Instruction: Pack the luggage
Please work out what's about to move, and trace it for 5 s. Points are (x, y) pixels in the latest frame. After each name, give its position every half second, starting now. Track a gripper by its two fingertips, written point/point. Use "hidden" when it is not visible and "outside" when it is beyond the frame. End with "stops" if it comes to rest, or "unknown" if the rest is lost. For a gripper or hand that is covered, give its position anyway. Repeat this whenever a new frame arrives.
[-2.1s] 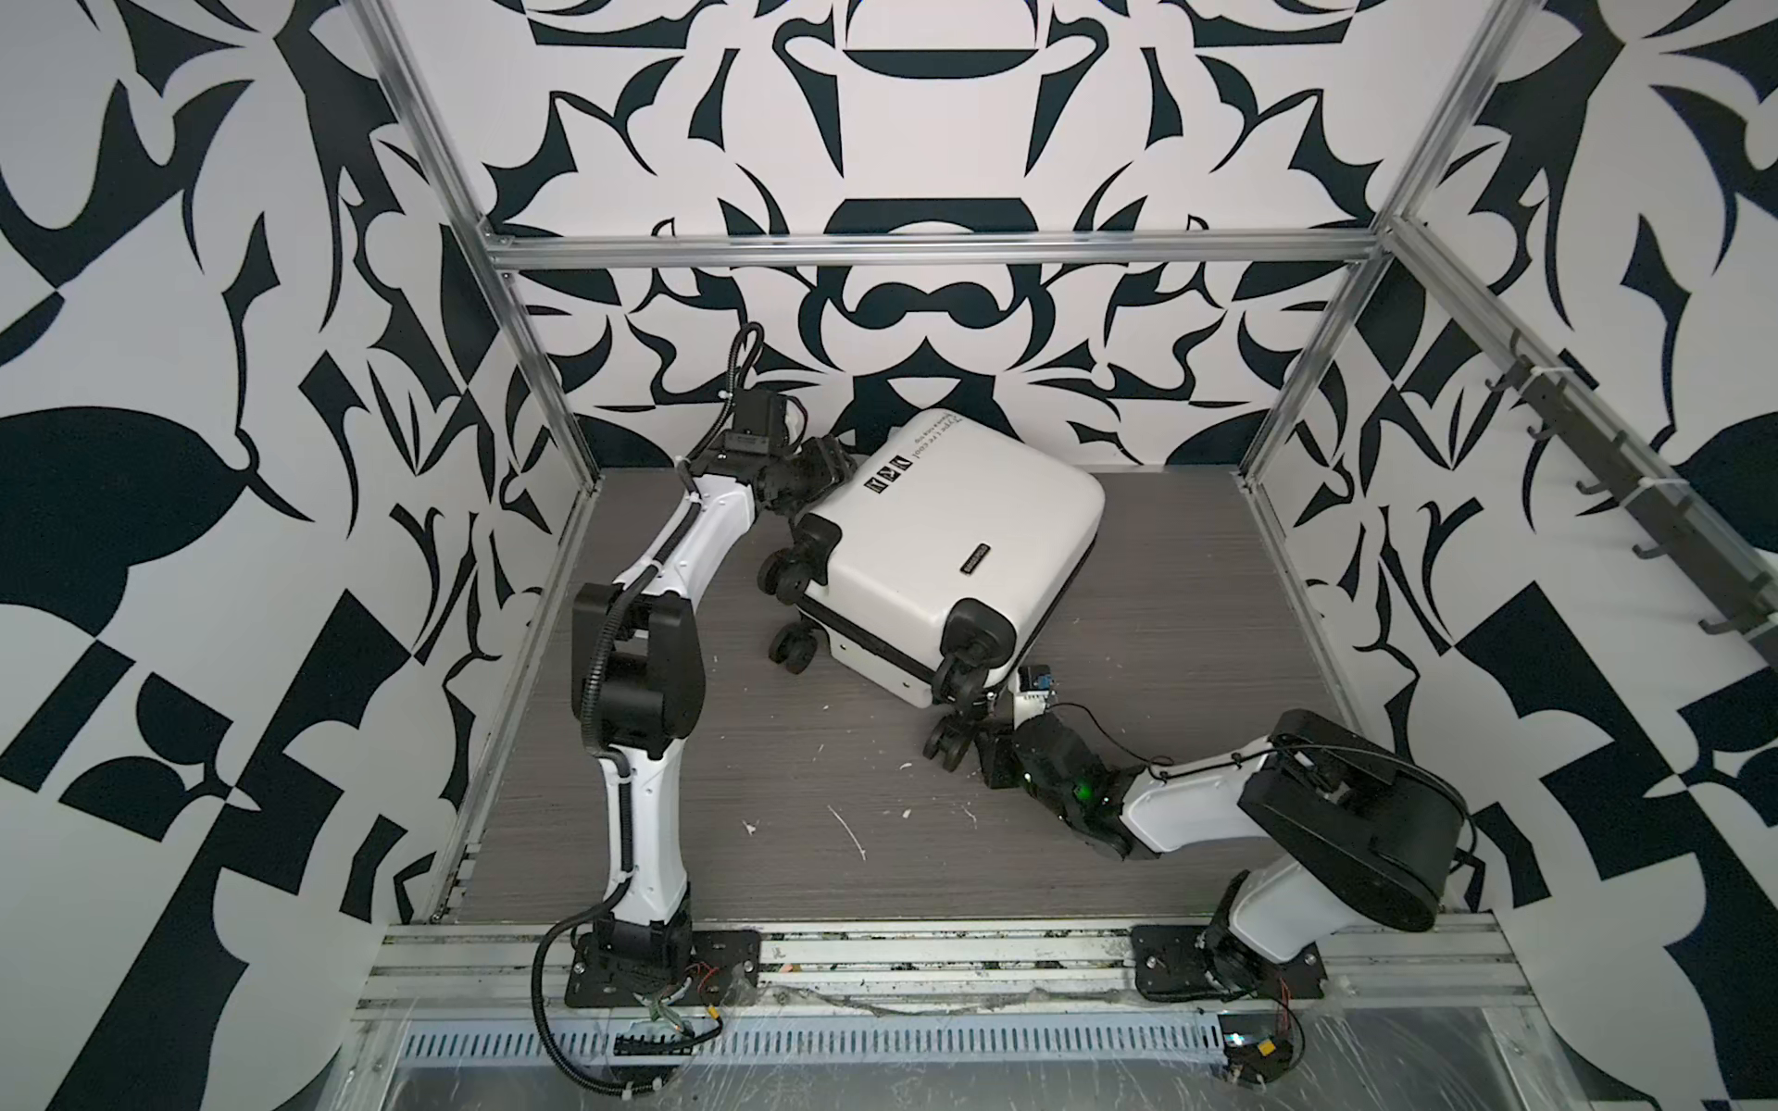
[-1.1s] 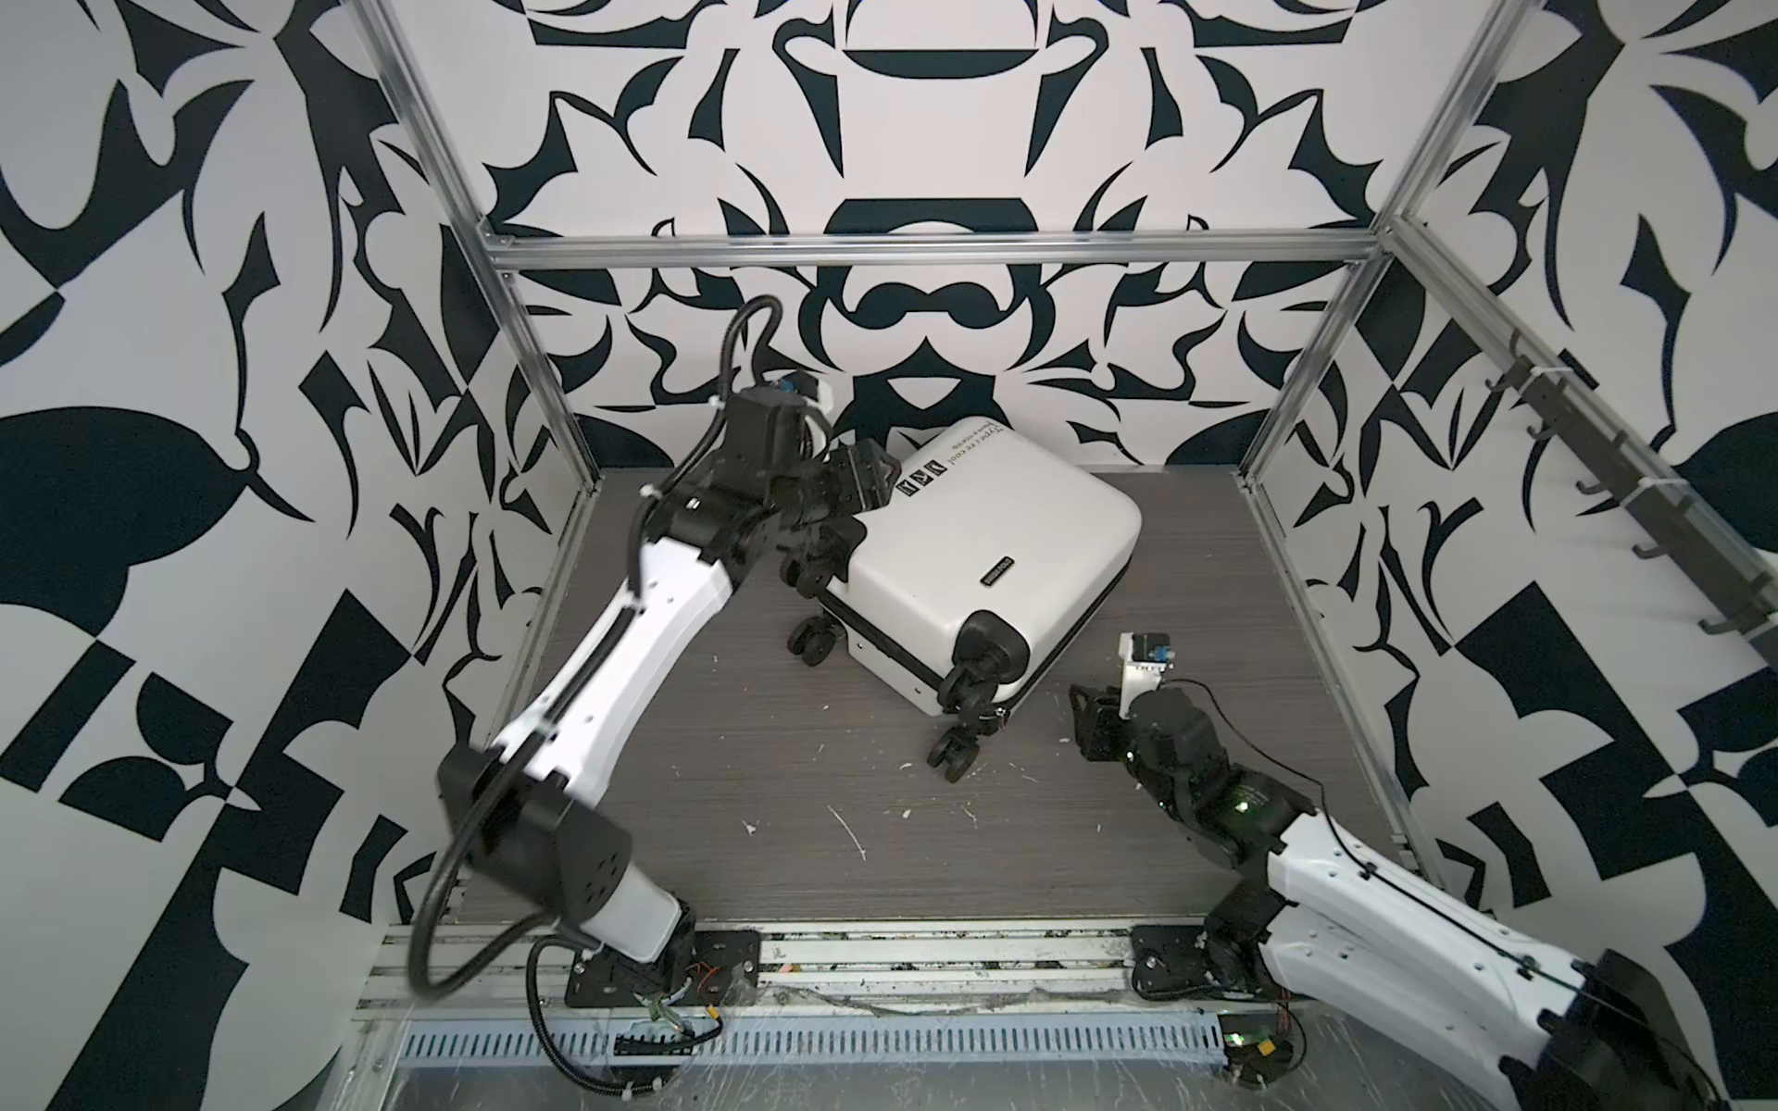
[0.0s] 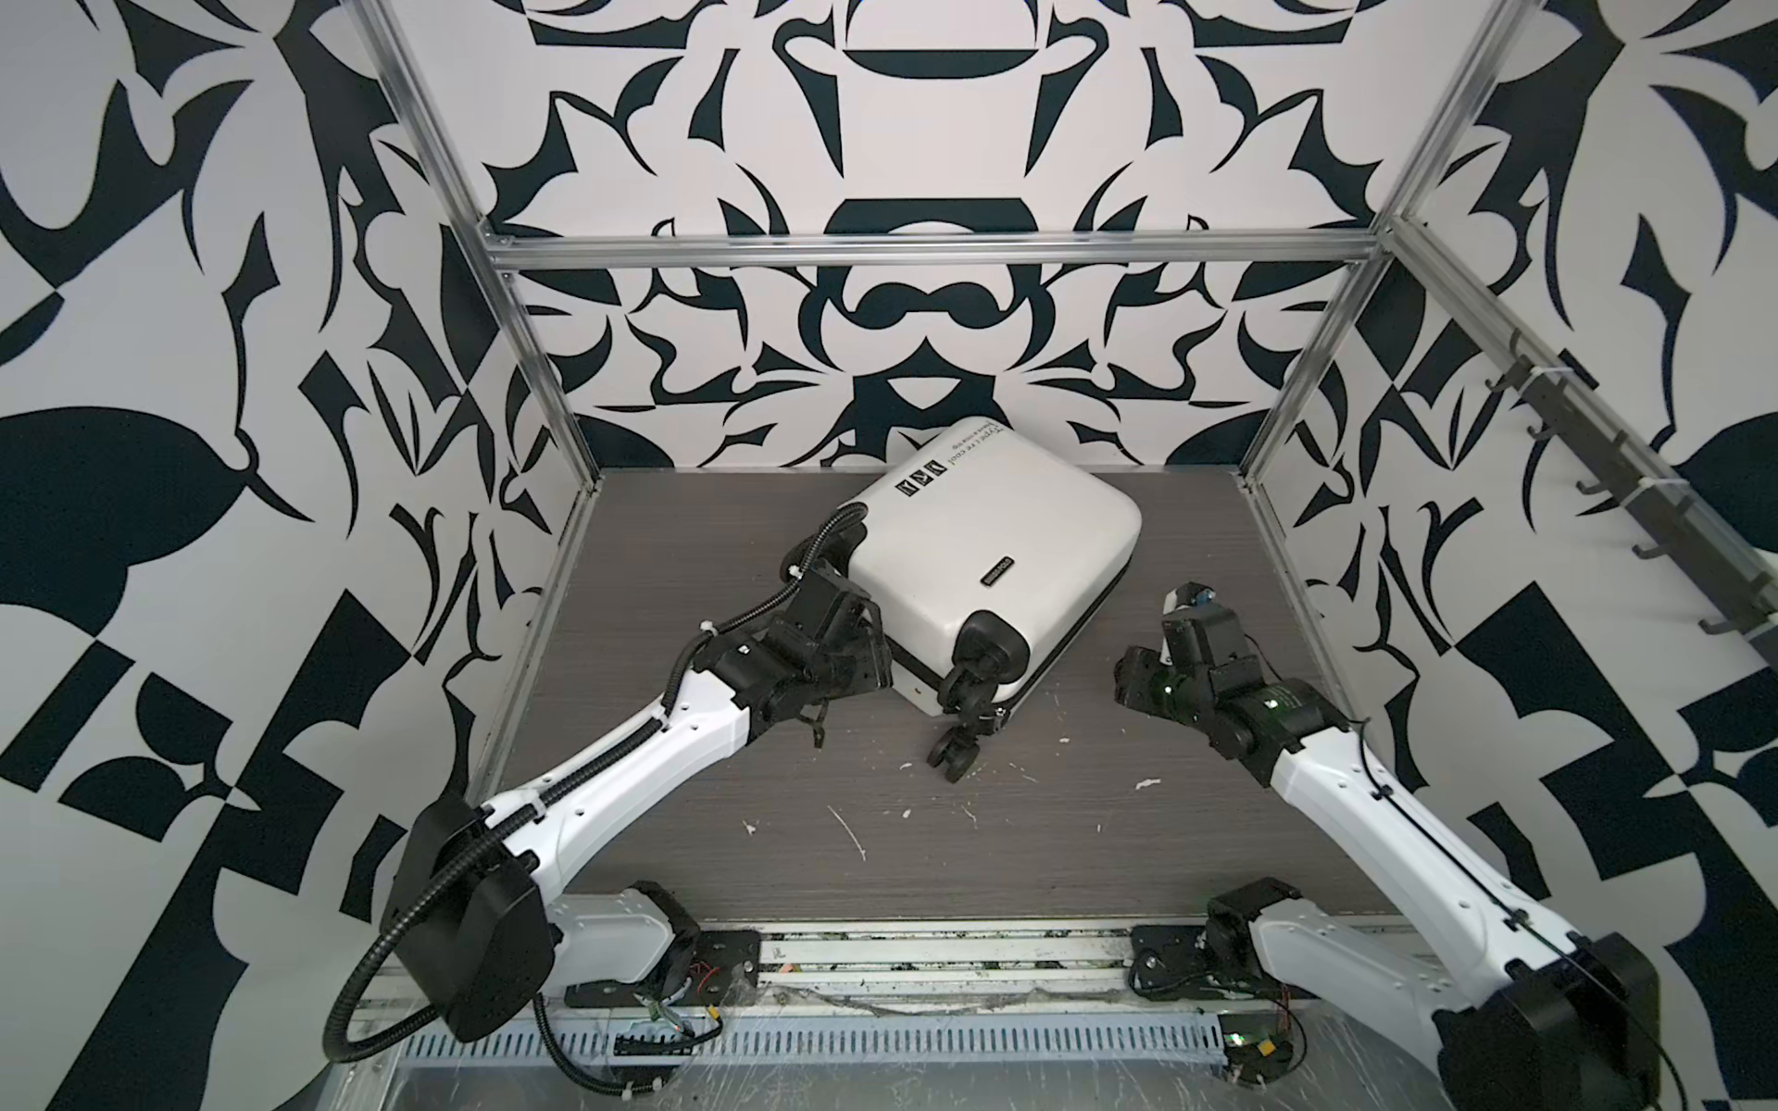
white wheeled suitcase: (978, 572) (978, 567) (1006, 547) stops
robot's left gripper: (842, 664)/(889, 655) (838, 633)/(882, 621) (846, 590)/(888, 579) (814, 578)/(865, 570) (851, 641)/(905, 650) (895, 695)/(952, 716) (938, 720)/(1000, 753) (955, 663)/(1019, 693) (979, 646)/(1040, 677) (982, 644)/(1022, 663) (991, 648)/(1020, 662)
robot's right gripper: (1117, 668)/(1155, 679) (1082, 683)/(1136, 698) (1077, 681)/(1134, 698) (1064, 694)/(1102, 705) (1021, 716)/(1063, 718) (1026, 717)/(1071, 720) (1036, 723)/(1085, 727) (1052, 729)/(1102, 734) (1043, 728)/(1079, 728) (1035, 702)/(1077, 700) (1041, 713)/(1073, 703)

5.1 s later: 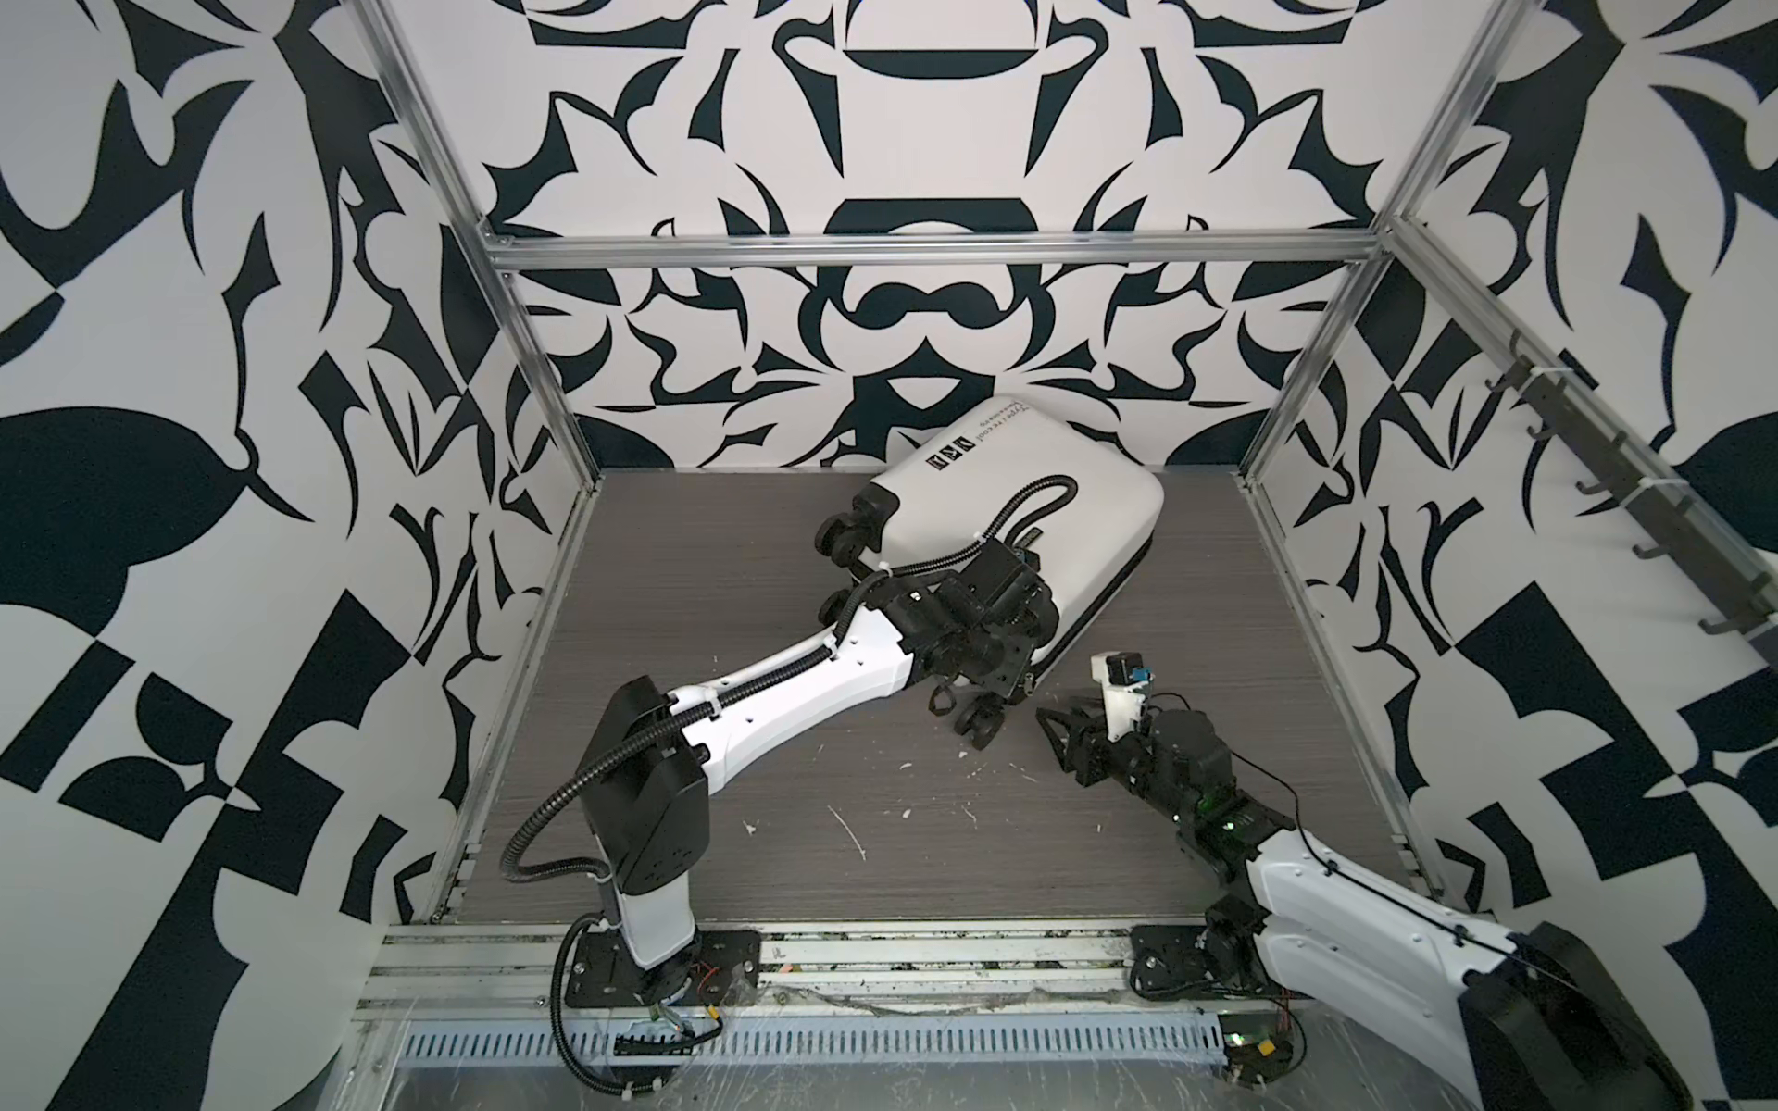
robot's right gripper: (1038, 714)/(1067, 703) (1027, 701)/(1050, 690) (1018, 694)/(1034, 685) (1010, 697)/(1021, 691) (1016, 692)/(1016, 692) (1023, 692)/(1023, 692) (1032, 691)/(1033, 691) (1041, 684)/(1041, 684) (1050, 679)/(1050, 679) stops

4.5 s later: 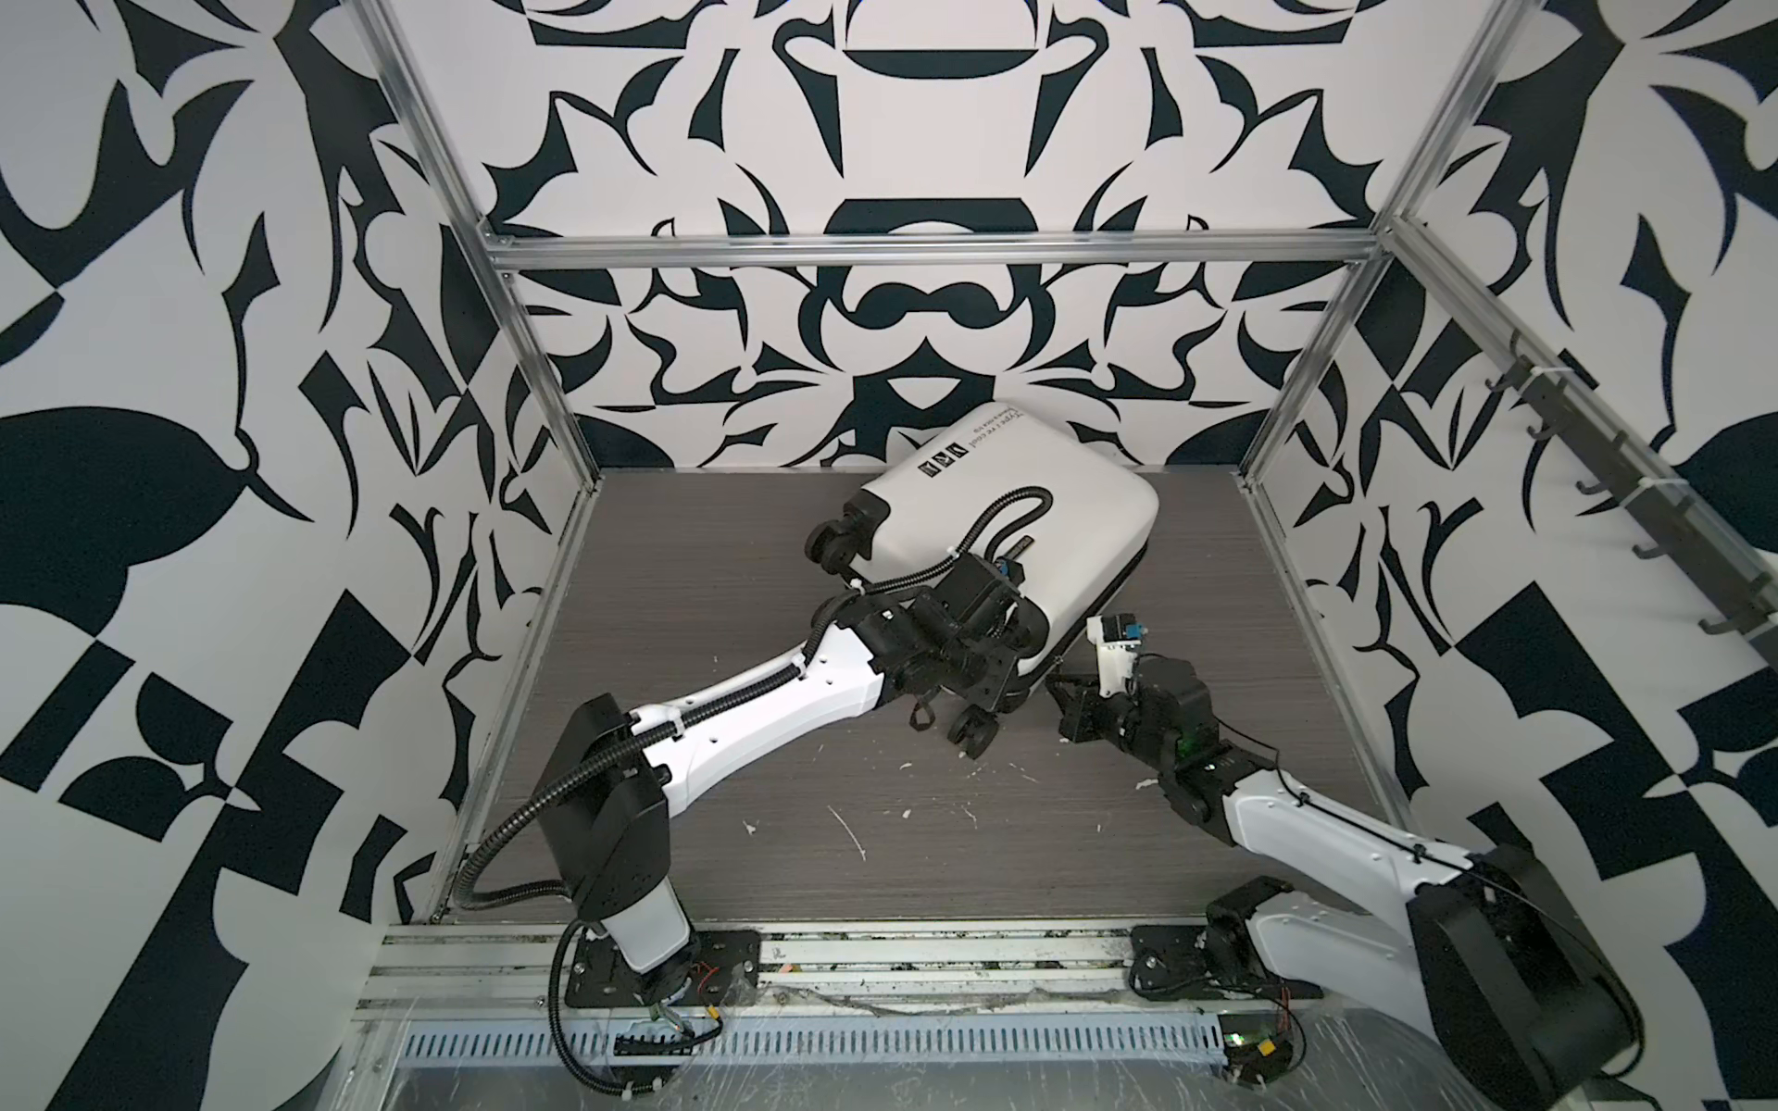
white wheeled suitcase: (997, 555) (990, 561) (983, 567) (950, 573) (926, 577) (914, 578) (910, 577) (898, 576) stops
robot's left gripper: (980, 658)/(1009, 673) (969, 666)/(997, 681) (957, 670)/(985, 686) (910, 682)/(938, 699) (878, 685)/(905, 701) (867, 689)/(895, 705) (867, 689)/(895, 704) (866, 686)/(895, 699) (817, 673)/(885, 695) (723, 533)/(794, 519) (764, 454)/(811, 441)
robot's right gripper: (1051, 679)/(1051, 678) (1057, 671)/(1057, 671) (1068, 661)/(1068, 661) (1069, 651)/(1069, 651) (1066, 642)/(1066, 642) (1076, 618)/(1076, 618) (1082, 592)/(1082, 592) (1071, 574)/(1071, 574) (1115, 562)/(1138, 589) (1090, 567)/(1113, 586) (1071, 654)/(1102, 667)

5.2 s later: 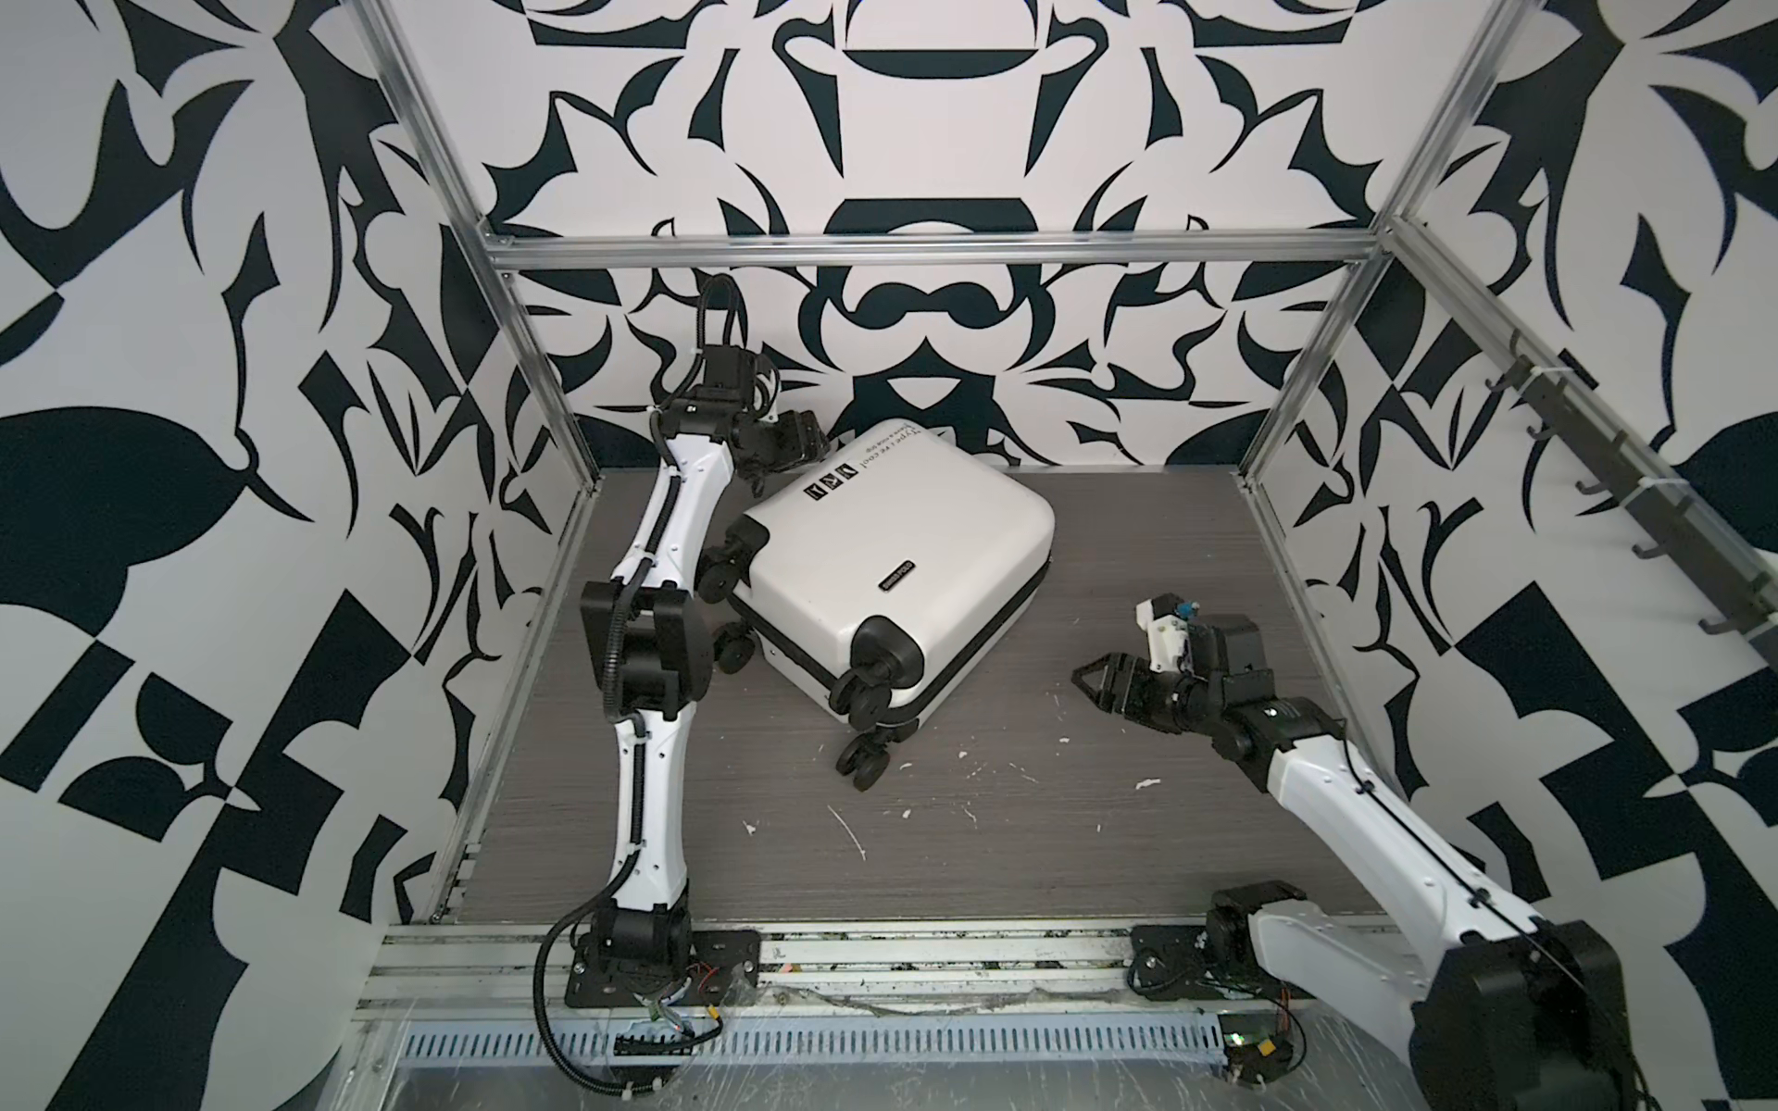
white wheeled suitcase: (886, 578) (906, 586) (933, 603) (959, 620) (978, 627) (964, 595) (950, 538) (952, 518) (953, 517) (950, 517) (956, 531)
robot's left gripper: (786, 458)/(829, 444) (856, 469)/(892, 457) (951, 501)/(986, 495) (976, 529)/(1031, 549) (1023, 792)/(1076, 831) (942, 748)/(995, 762) (830, 616)/(872, 599) (828, 596)/(871, 574) (856, 698)/(902, 682) (849, 704)/(896, 687) (829, 639)/(871, 615)
robot's right gripper: (1076, 675)/(1108, 688) (1086, 694)/(1122, 706) (1114, 698)/(1159, 716) (1142, 682)/(1191, 715) (1182, 620)/(1235, 669) (1172, 609)/(1217, 654) (1150, 591)/(1184, 636) (1128, 569)/(1140, 604) (1080, 555)/(1088, 576) (1068, 546)/(1071, 560) (1079, 583)/(1080, 591)

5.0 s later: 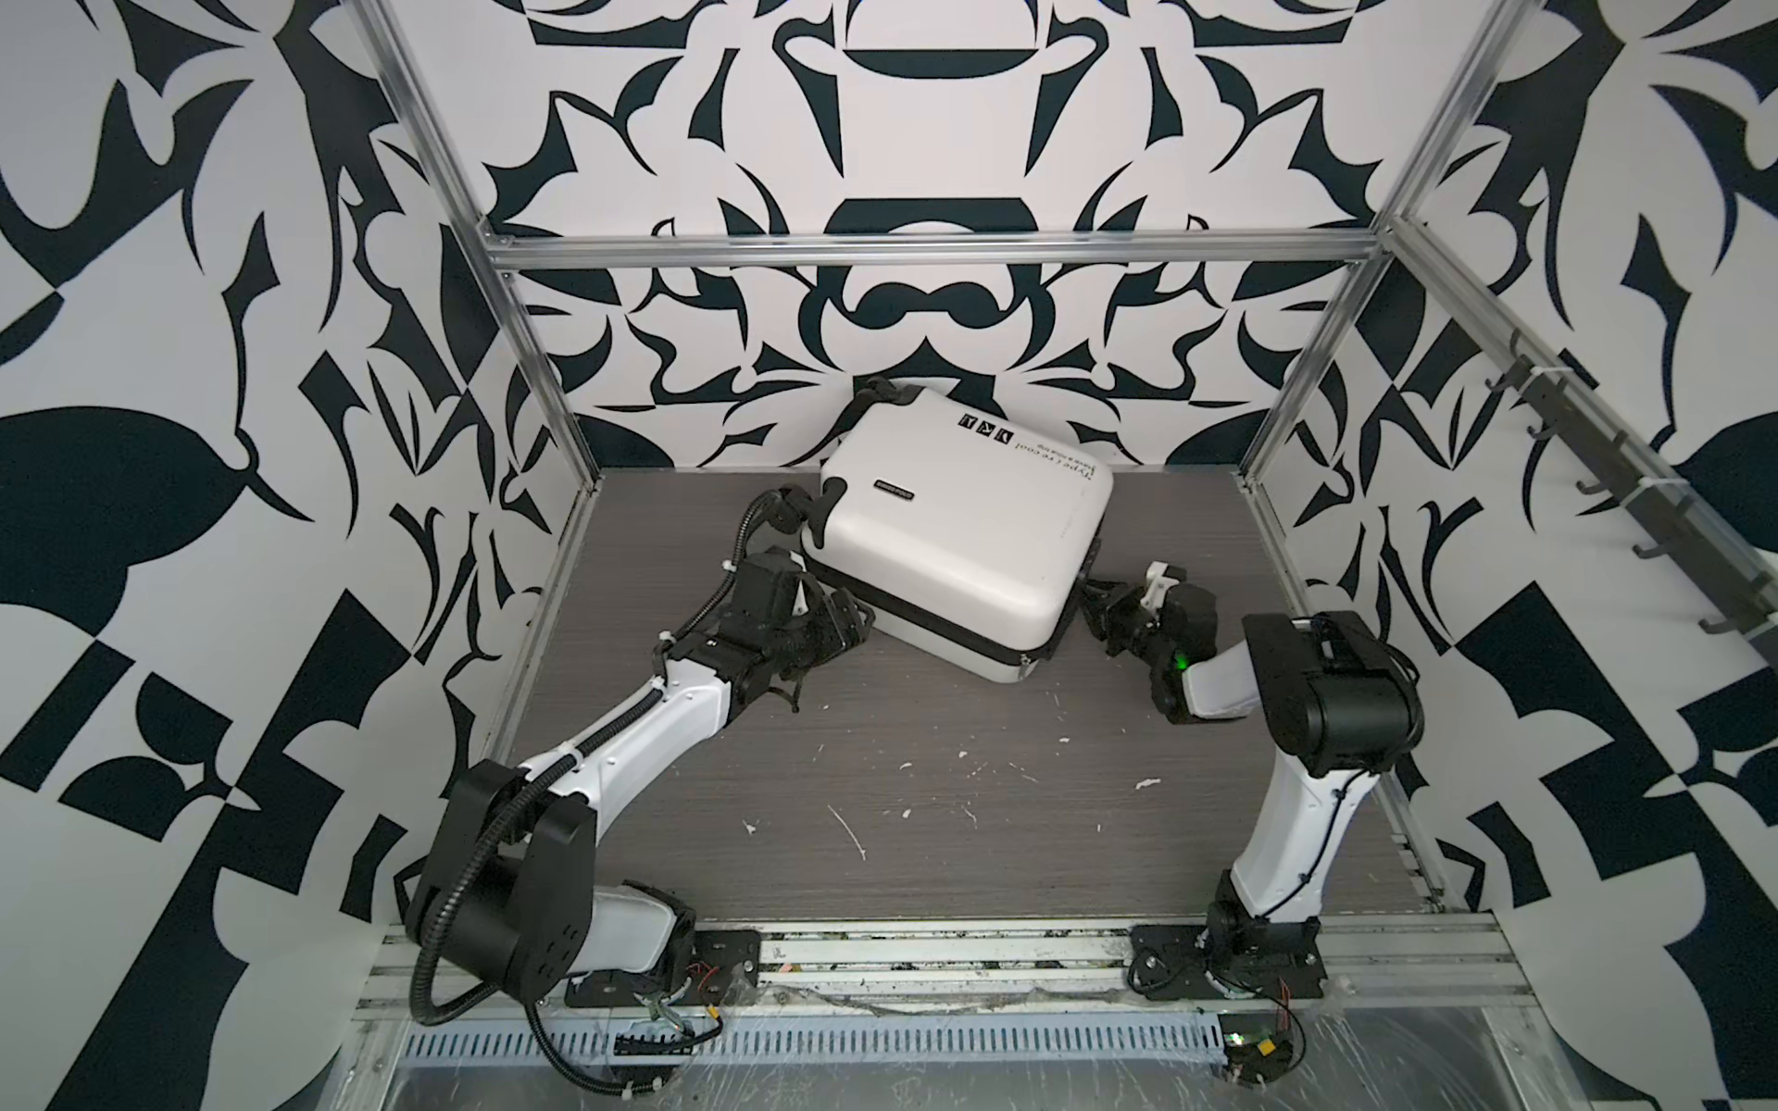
white wheeled suitcase: (956, 531) (969, 551) (975, 555) (975, 555) (977, 552) (978, 554) (990, 560) (1003, 561) (1005, 560) (1012, 552) (1017, 547)
robot's left gripper: (829, 639)/(871, 615) (823, 609)/(859, 580) (817, 605)/(852, 574) (818, 605)/(853, 574) (824, 599)/(858, 569) (820, 582)/(854, 552) (831, 565)/(866, 538) (822, 613)/(861, 591) (809, 677)/(853, 666) (850, 663)/(895, 657) (868, 645)/(914, 644)
robot's right gripper: (1079, 583)/(1080, 591) (1064, 647)/(1065, 654) (1071, 660)/(1095, 693) (1156, 641)/(1190, 682) (1136, 542)/(1153, 578) (1106, 555)/(1123, 586) (1108, 594)/(1130, 625) (1138, 608)/(1165, 643) (1134, 641)/(1168, 667) (1108, 689)/(1139, 706) (1105, 662)/(1137, 682)

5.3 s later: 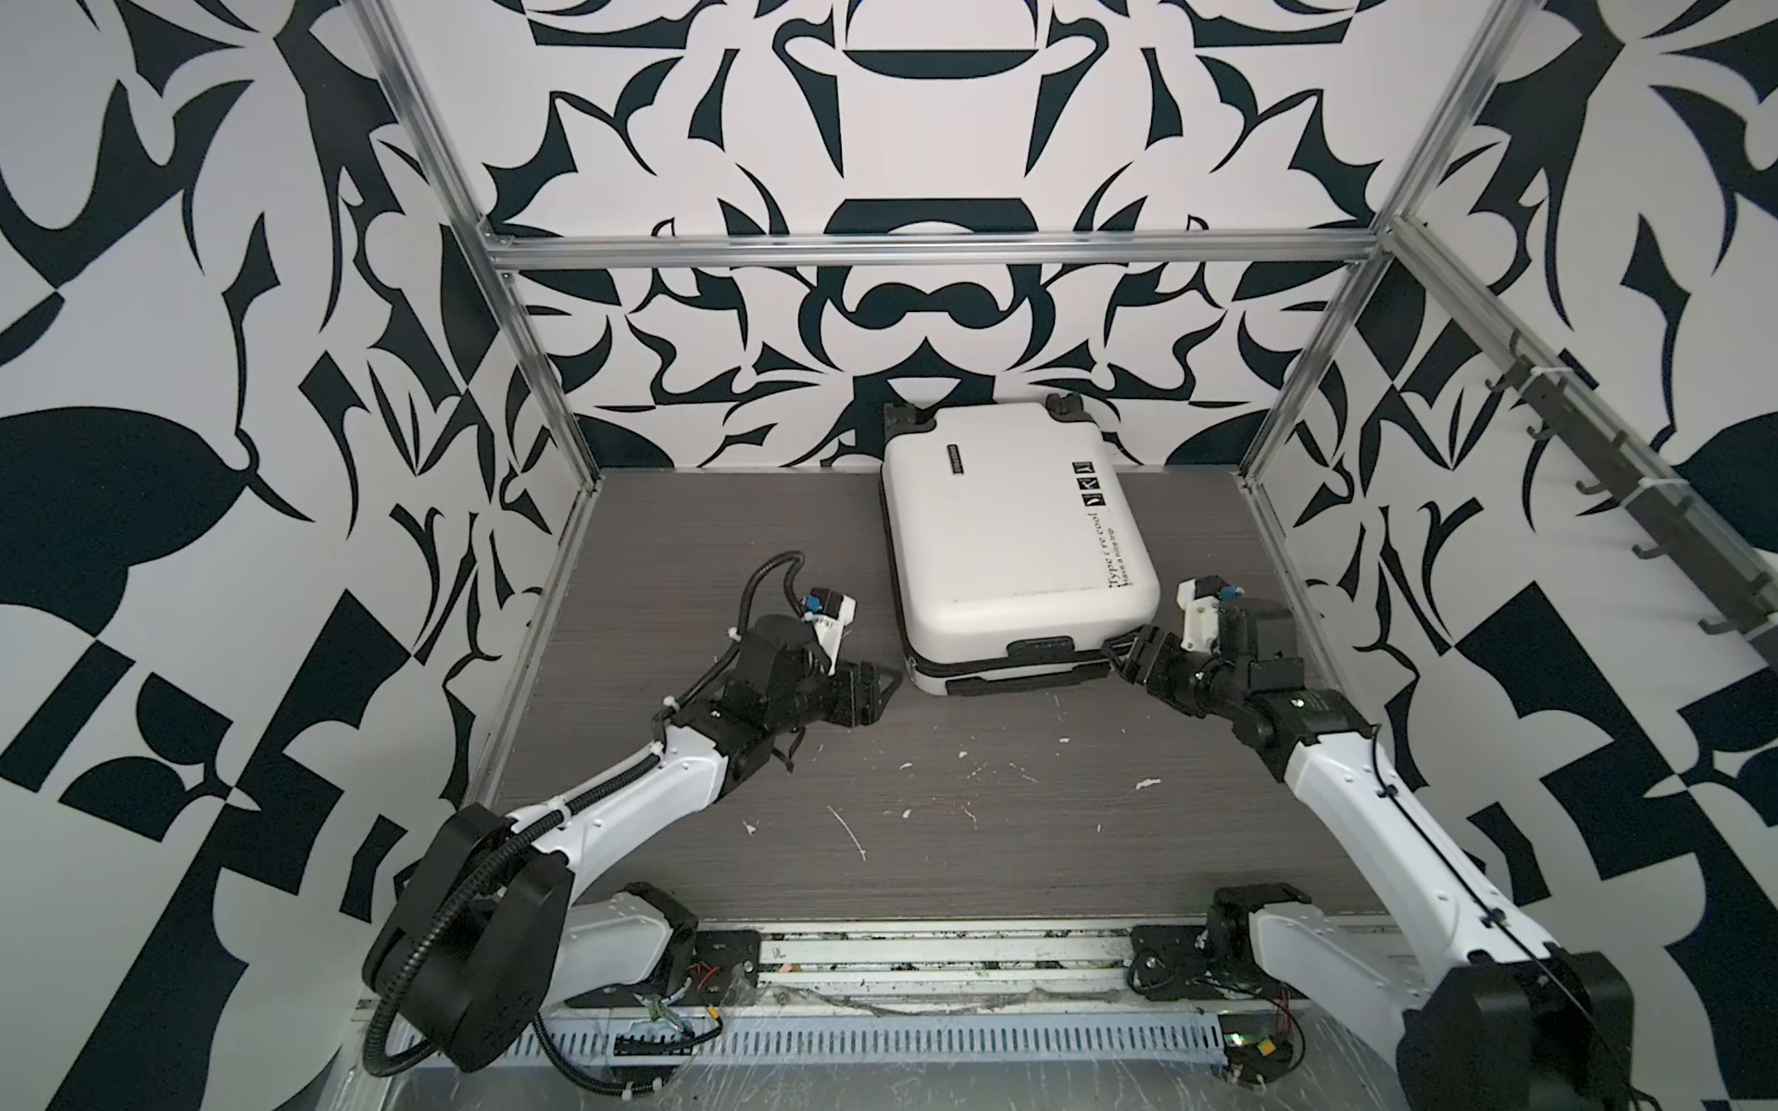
robot's left gripper: (860, 669)/(900, 677) (887, 678)/(918, 698) (903, 661)/(928, 681) (907, 667)/(922, 678) (910, 666)/(916, 670) (904, 659)/(915, 666) (911, 664)/(913, 665) (911, 674)/(911, 674) stops
robot's right gripper: (1105, 645)/(1137, 665) (1108, 643)/(1140, 662) (1109, 646)/(1140, 666) (1108, 650)/(1139, 670) (1107, 657)/(1138, 677) (1107, 662)/(1137, 683) (1105, 670)/(1134, 692) (1097, 693)/(1116, 724) (1084, 678)/(1095, 704) (1071, 674)/(1082, 700) (1065, 663)/(1072, 682)

